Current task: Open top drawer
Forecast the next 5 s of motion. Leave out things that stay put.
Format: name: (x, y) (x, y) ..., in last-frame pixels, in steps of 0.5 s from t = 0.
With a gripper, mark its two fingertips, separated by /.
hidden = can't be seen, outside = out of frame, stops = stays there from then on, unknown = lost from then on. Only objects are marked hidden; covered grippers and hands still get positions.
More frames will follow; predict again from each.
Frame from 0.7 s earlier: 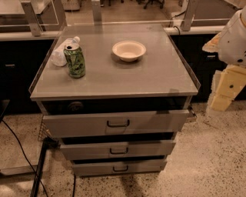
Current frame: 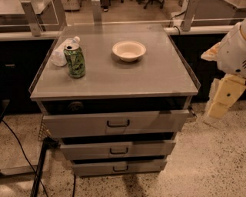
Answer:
robot gripper: (201, 57)/(209, 120) (193, 72)/(199, 134) (182, 92)/(188, 149) (174, 109)/(178, 161) (170, 113)/(175, 164) (168, 116)/(172, 166) (167, 114)/(170, 164) (165, 112)/(166, 161) (161, 109)/(163, 157) (158, 107)/(161, 153) (154, 105)/(158, 150)

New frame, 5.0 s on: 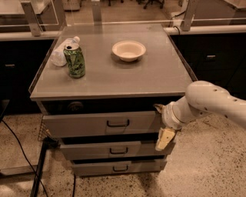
gray top drawer: (116, 122) (116, 122) (116, 122) (116, 122) (116, 122) (116, 122) (116, 123) (116, 124) (116, 124) (116, 125) (116, 128)
dark soda can: (76, 111) (76, 111) (76, 111) (76, 111) (76, 111) (76, 111) (76, 112) (76, 113) (76, 114) (76, 115) (75, 119)
robot gripper: (154, 105)/(158, 150) (152, 105)/(156, 149) (152, 104)/(156, 149) (152, 104)/(156, 148) (151, 105)/(156, 148) (151, 106)/(157, 149) (150, 107)/(157, 149) (151, 108)/(159, 149) (154, 110)/(162, 150) (157, 112)/(166, 152) (159, 116)/(171, 154)

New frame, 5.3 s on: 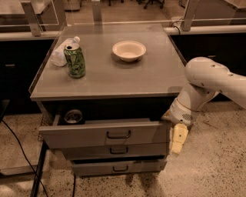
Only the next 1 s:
gray top drawer: (116, 130) (116, 133) (116, 136)
dark soda can: (75, 120) (74, 124) (73, 128)
robot gripper: (161, 118)/(174, 155) (162, 123)/(178, 160) (163, 128)/(181, 164)

